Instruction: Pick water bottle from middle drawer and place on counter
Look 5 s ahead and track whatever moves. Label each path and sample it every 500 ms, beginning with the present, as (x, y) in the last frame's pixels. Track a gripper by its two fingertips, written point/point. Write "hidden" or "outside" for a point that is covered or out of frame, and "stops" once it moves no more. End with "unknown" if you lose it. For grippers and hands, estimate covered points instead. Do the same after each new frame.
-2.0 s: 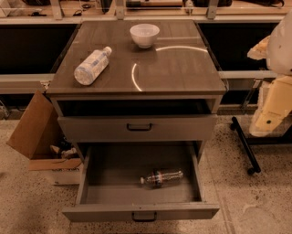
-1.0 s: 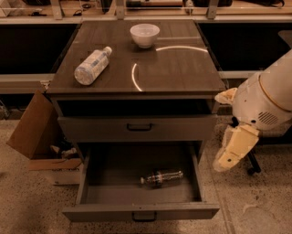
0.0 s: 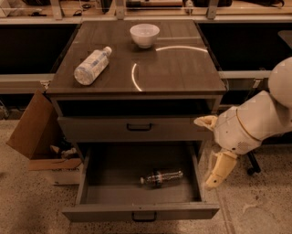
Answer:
robot gripper with yellow fingers: (195, 121)/(208, 186) (188, 131)/(202, 192) (180, 140)/(196, 197) (176, 147)/(192, 201) (177, 148)/(192, 201) (177, 150)/(191, 200) (175, 154)/(188, 200) (172, 153)/(184, 199) (166, 153)/(178, 196) (162, 153)/(173, 193) (159, 155)/(170, 192)

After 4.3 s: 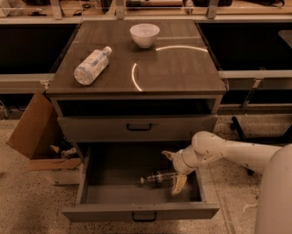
clear water bottle with dark label: (162, 177) (162, 177) (162, 177) (162, 177) (161, 177) (164, 175) (175, 170) (187, 167) (188, 166) (201, 149) (218, 128)
robot gripper with yellow fingers: (162, 152)/(174, 194) (160, 155)/(171, 193) (158, 157)/(168, 192) (156, 162)/(164, 189) (155, 167)/(159, 184) (157, 167)/(162, 184) (169, 163)/(173, 180) (180, 159)/(185, 177) (182, 158)/(186, 176) (195, 139)/(199, 160) (209, 118)/(214, 140)

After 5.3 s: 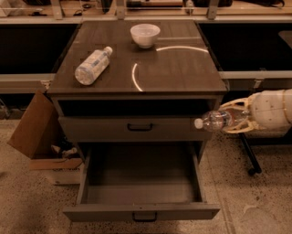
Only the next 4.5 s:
clear water bottle with dark label: (227, 119) (225, 113) (216, 98) (204, 78) (192, 58) (188, 58) (181, 57) (174, 60) (171, 61) (169, 61)
robot gripper with yellow fingers: (219, 107)/(225, 132) (217, 101)/(223, 125) (209, 86)/(215, 110) (198, 65)/(203, 90) (186, 45)/(191, 70) (182, 45)/(187, 69) (175, 45)/(179, 67) (169, 48)/(171, 69) (166, 49)/(167, 69) (164, 49)/(165, 69)

